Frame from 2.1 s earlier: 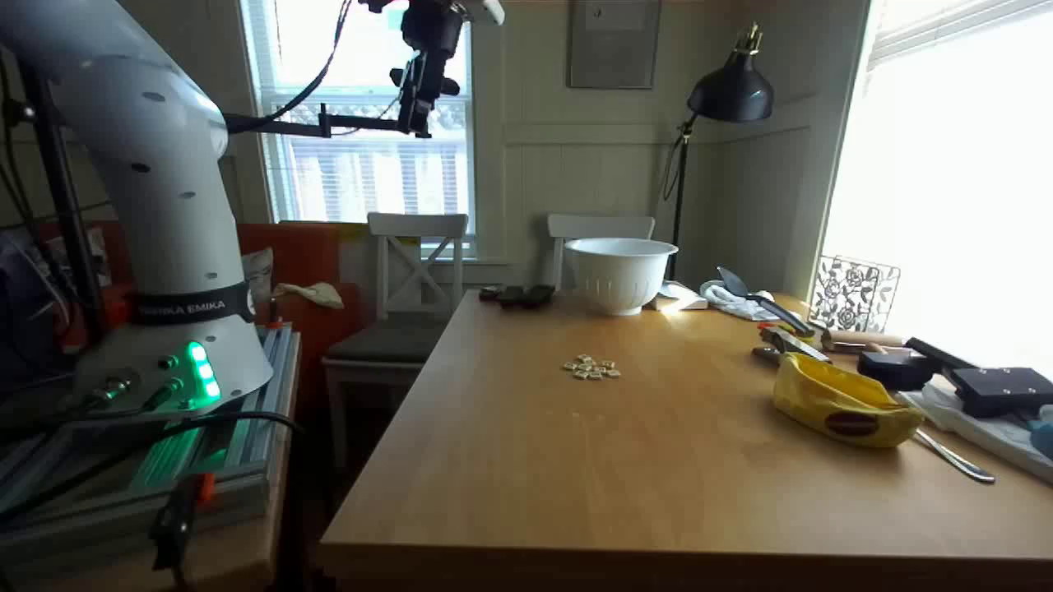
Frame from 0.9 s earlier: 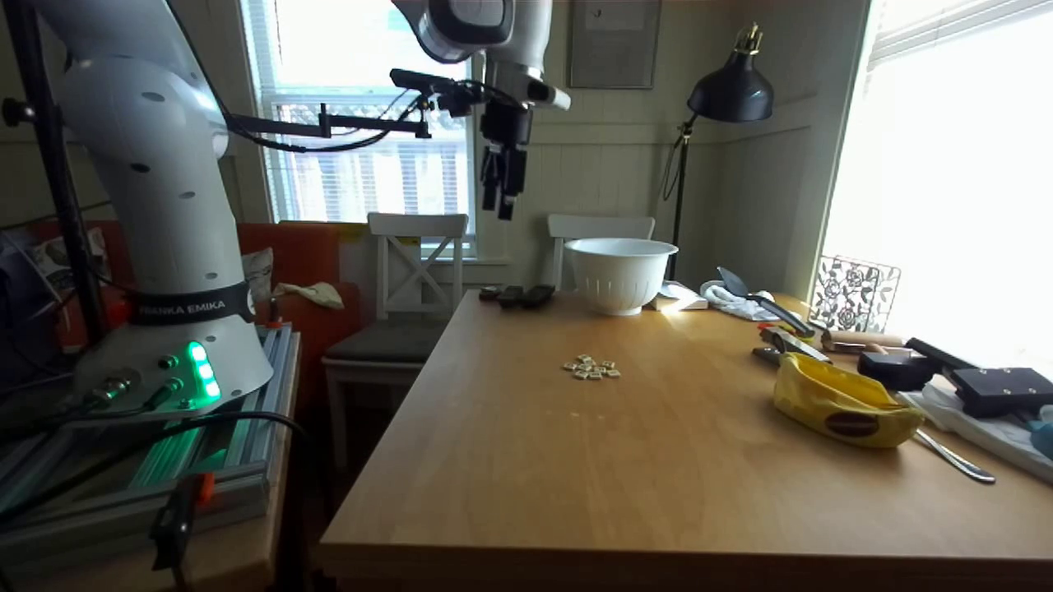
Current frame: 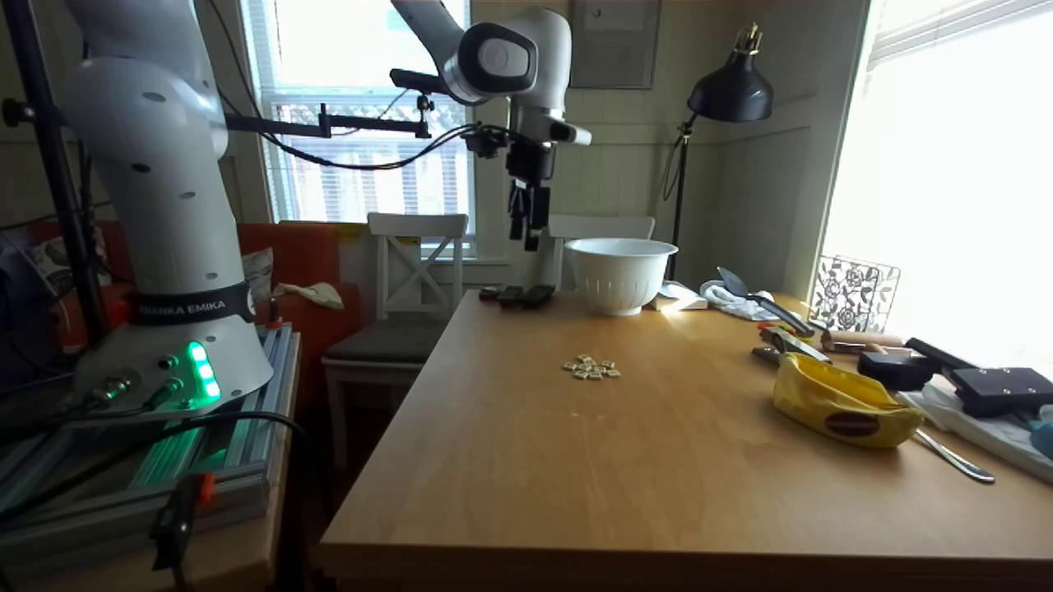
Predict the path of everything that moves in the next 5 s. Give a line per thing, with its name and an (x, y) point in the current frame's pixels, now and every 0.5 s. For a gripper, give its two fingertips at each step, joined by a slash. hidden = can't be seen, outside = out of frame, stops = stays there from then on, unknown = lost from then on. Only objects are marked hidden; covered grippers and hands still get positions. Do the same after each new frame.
gripper: (533, 250)/(519, 240) (561, 301)/(549, 286) (568, 313)/(555, 298) (578, 321)/(563, 307) (589, 341)/(577, 331) (587, 350)/(586, 349) (588, 354)/(588, 354) (588, 354)/(588, 354) (589, 351)/(589, 351) stops

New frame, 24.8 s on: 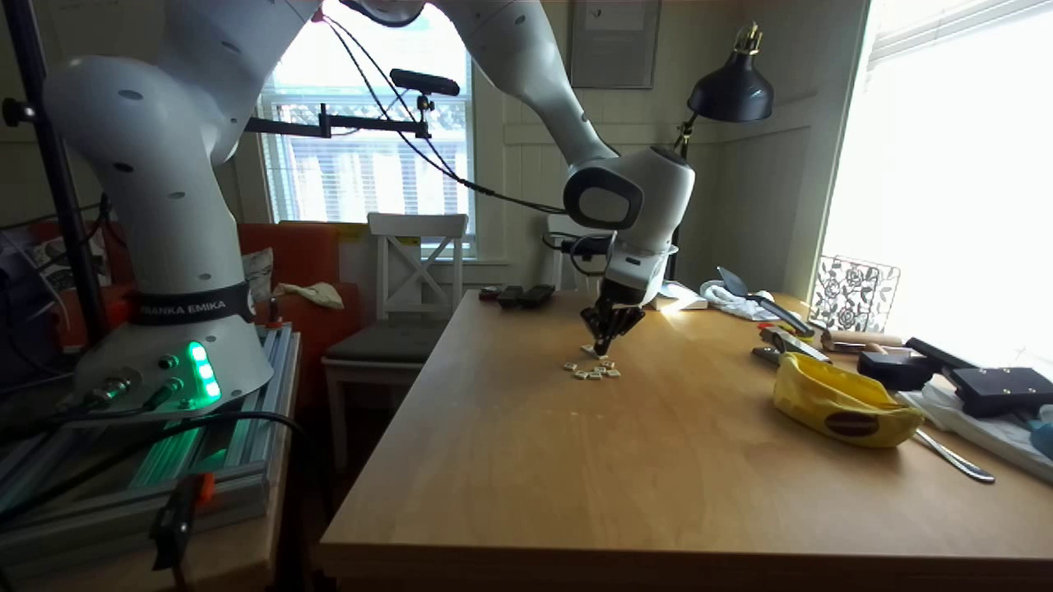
gripper: (600, 352)/(600, 352) (613, 343)/(613, 343) (606, 342)/(607, 342) (598, 362)/(598, 362) (601, 365)/(601, 364) (607, 363)/(607, 362) (605, 367)/(605, 367) (605, 368)/(605, 368) (614, 371)/(614, 370) (627, 375)/(627, 375) (624, 372)/(624, 372)

